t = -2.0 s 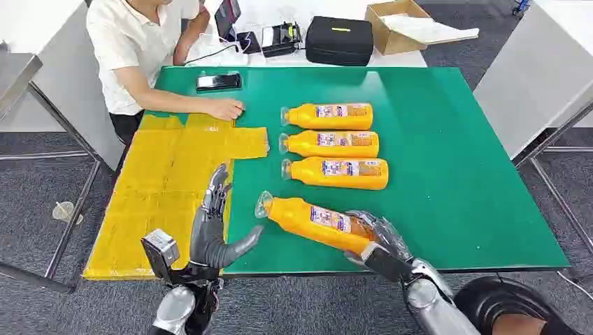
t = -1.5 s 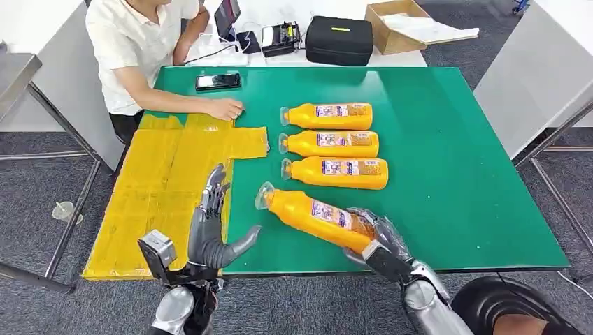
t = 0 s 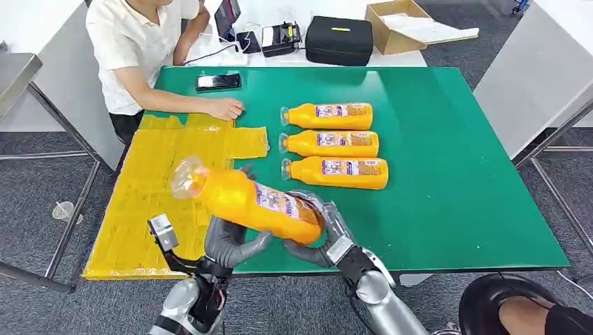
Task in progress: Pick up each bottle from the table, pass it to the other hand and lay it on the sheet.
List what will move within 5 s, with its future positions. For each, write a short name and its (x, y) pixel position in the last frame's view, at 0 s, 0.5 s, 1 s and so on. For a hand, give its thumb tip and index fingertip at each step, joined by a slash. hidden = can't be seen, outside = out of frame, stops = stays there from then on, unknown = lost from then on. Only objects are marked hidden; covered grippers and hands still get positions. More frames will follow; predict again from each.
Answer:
orange detergent bottle: (252, 204) (246, 204) (246, 202) (226, 203) (217, 200) (208, 201) (167, 202) (164, 197) stops
left robot hand: (270, 234)/(249, 165) (268, 227)/(253, 161) (265, 224)/(252, 173) (248, 221)/(230, 176) (242, 216)/(220, 175) (223, 213)/(220, 177) (185, 218)/(185, 182) (178, 213)/(185, 174) (169, 226)/(186, 178) (172, 223)/(190, 175) (193, 221)/(213, 172)
right robot hand: (284, 242)/(288, 192) (277, 244)/(281, 194) (272, 265)/(280, 193) (289, 255)/(310, 193) (309, 238)/(346, 187) (363, 201)/(428, 165) (372, 197)/(438, 166) (371, 201)/(434, 169) (371, 198)/(433, 169) (370, 197)/(431, 167) (366, 200)/(426, 168)
human hand: (244, 105)/(240, 115) (243, 105)/(239, 115) (243, 105)/(239, 115) (243, 105)/(239, 115) (244, 105)/(240, 115) (244, 105)/(240, 115) (243, 105)/(239, 115) (241, 107)/(237, 117) (242, 107)/(239, 117) (243, 107)/(239, 116) (254, 117)/(250, 129)

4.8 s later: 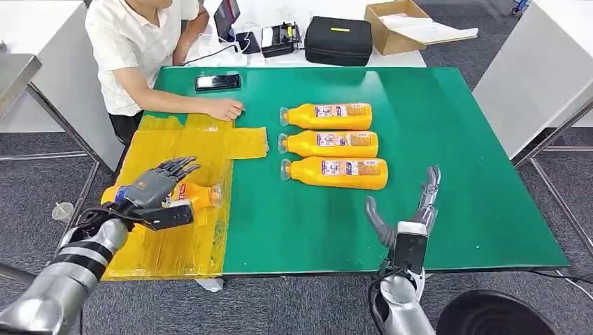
orange detergent bottle: (162, 200) (162, 200) (162, 200) (162, 200) (162, 200) (164, 200) (176, 155) (196, 116) stops
orange detergent bottle: (335, 172) (335, 172) (341, 183) (352, 198) (356, 196) (358, 189) (361, 186) (329, 186) (308, 183) (265, 189) (264, 187)
left robot hand: (181, 215)/(200, 166) (211, 231)/(232, 182) (253, 242)/(259, 185) (289, 242)/(270, 173) (290, 241)/(270, 171) (287, 239)/(266, 171) (285, 230)/(261, 163) (277, 216)/(258, 168) (282, 215)/(263, 171) (281, 199)/(246, 143) (279, 192)/(254, 144)
right robot hand: (370, 197)/(431, 167) (362, 203)/(419, 169) (358, 211)/(396, 167) (361, 217)/(371, 166) (365, 216)/(372, 171) (376, 207)/(383, 177) (383, 215)/(386, 180) (343, 217)/(353, 179) (319, 216)/(330, 173) (277, 227)/(289, 186) (274, 225)/(288, 185)
human hand: (243, 106)/(239, 116) (270, 132)/(266, 150) (293, 163)/(289, 182) (303, 183)/(300, 200) (296, 176)/(292, 200) (208, 174)/(198, 191) (196, 152)/(189, 168) (219, 100)/(214, 109) (225, 103)/(221, 109) (242, 90)/(237, 99) (241, 91)/(237, 99)

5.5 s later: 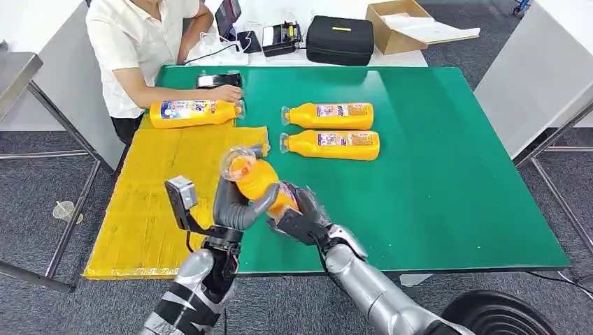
orange detergent bottle: (262, 186) (265, 187) (267, 189) (238, 181) (225, 182) (209, 182) (204, 186) (197, 192) stops
left robot hand: (277, 186)/(261, 146) (279, 187)/(265, 153) (280, 189)/(270, 161) (264, 186)/(249, 156) (254, 187)/(238, 158) (243, 202)/(246, 169) (236, 209)/(242, 180) (233, 213)/(238, 183) (245, 211)/(255, 173) (256, 210)/(272, 163) (272, 217)/(289, 160)
right robot hand: (271, 223)/(286, 183) (274, 224)/(292, 177) (278, 226)/(298, 171) (303, 218)/(330, 173) (318, 220)/(346, 175) (318, 221)/(354, 178) (327, 222)/(365, 179) stops
human hand: (241, 92)/(237, 100) (241, 92)/(238, 100) (242, 92)/(238, 100) (241, 92)/(237, 100) (241, 92)/(237, 100) (241, 92)/(237, 100) (241, 92)/(237, 100) (241, 92)/(237, 100) (247, 89)/(243, 99) (252, 86)/(248, 98) (271, 106)/(268, 120)

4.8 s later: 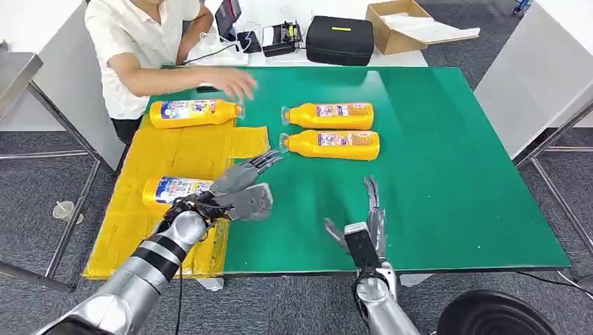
orange detergent bottle: (198, 192) (198, 192) (198, 192) (199, 175) (199, 158) (197, 143) (195, 137) stops
orange detergent bottle: (330, 144) (335, 147) (339, 187) (349, 183) (358, 179) (354, 174) (331, 169) (313, 168) (301, 168) (286, 172) (271, 177)
left robot hand: (262, 209)/(283, 156) (286, 229)/(299, 167) (298, 233)/(297, 167) (298, 231)/(294, 165) (297, 229)/(290, 163) (296, 228)/(285, 161) (294, 225)/(278, 162) (292, 219)/(272, 166) (293, 215)/(272, 165) (290, 205)/(267, 156) (287, 192)/(261, 146)
right robot hand: (326, 219)/(366, 178) (330, 222)/(356, 176) (341, 203)/(366, 160) (349, 199)/(368, 163) (357, 196)/(371, 165) (357, 196)/(367, 166) (339, 199)/(348, 164) (317, 199)/(330, 162) (306, 202)/(317, 164) (292, 207)/(304, 167) (278, 212)/(291, 171)
human hand: (256, 84)/(251, 97) (295, 139)/(293, 154) (297, 173)/(295, 189) (274, 158)/(270, 176) (250, 144)/(245, 163) (233, 111)/(228, 128) (235, 80)/(232, 91) (245, 87)/(241, 96) stops

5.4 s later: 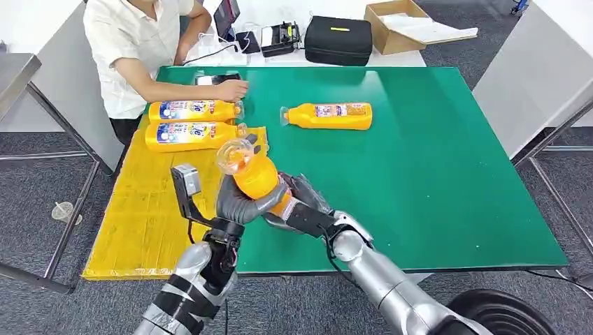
orange detergent bottle: (258, 180) (257, 181) (255, 182) (200, 185) (178, 192) (183, 196) stops
orange detergent bottle: (328, 116) (328, 116) (328, 116) (328, 116) (328, 116) (328, 116) (328, 116) (328, 116) (328, 116) (343, 137) (363, 176)
left robot hand: (284, 182)/(256, 138) (283, 186)/(258, 143) (281, 191)/(259, 148) (228, 201)/(223, 160) (209, 208)/(212, 178) (211, 218)/(222, 177) (214, 226)/(228, 178) (221, 225)/(235, 174) (236, 209)/(243, 162) (251, 215)/(254, 161) (273, 222)/(266, 157)
right robot hand: (266, 217)/(281, 174) (273, 217)/(289, 170) (280, 218)/(296, 166) (335, 200)/(355, 161) (357, 190)/(374, 151) (352, 189)/(368, 152) (352, 189)/(367, 153) (349, 188)/(366, 150) (361, 180)/(381, 140) (365, 184)/(381, 144) (378, 191)/(385, 149)
human hand: (247, 86)/(244, 95) (247, 86)/(244, 95) (247, 86)/(244, 95) (248, 86)/(245, 95) (248, 86)/(245, 95) (248, 86)/(245, 95) (248, 86)/(245, 95) (246, 86)/(243, 95) (271, 71)/(272, 84) (303, 127)/(304, 142) (320, 166)/(318, 177)

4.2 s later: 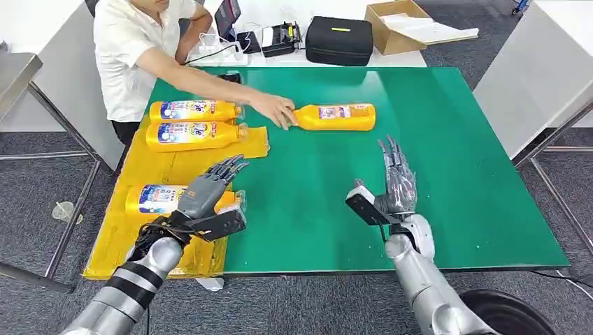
orange detergent bottle: (183, 200) (183, 200) (179, 194) (176, 171) (179, 154) stops
orange detergent bottle: (332, 117) (352, 155) (364, 175) (369, 173) (377, 171) (359, 164) (330, 158) (287, 161) (259, 164) (252, 159) (254, 158)
left robot hand: (239, 212)/(248, 163) (261, 219)/(260, 159) (274, 222)/(267, 157) (274, 221)/(267, 156) (273, 220)/(264, 155) (274, 219)/(259, 158) (273, 215)/(250, 162) (259, 200)/(234, 160) (245, 182)/(220, 147) (251, 183)/(223, 146) (268, 192)/(237, 151)
right robot hand: (358, 180)/(379, 141) (371, 187)/(383, 146) (379, 191)/(383, 152) (384, 190)/(384, 158) (393, 188)/(395, 162) (377, 186)/(379, 157) (352, 185)/(353, 150) (312, 190)/(313, 147) (278, 198)/(283, 154) (270, 195)/(277, 151) (271, 195)/(278, 152)
human hand: (294, 106)/(296, 123) (311, 145)/(310, 158) (272, 170)/(267, 187) (216, 157)/(209, 180) (219, 94)/(218, 109) (235, 82)/(232, 93) (247, 82)/(242, 92) stops

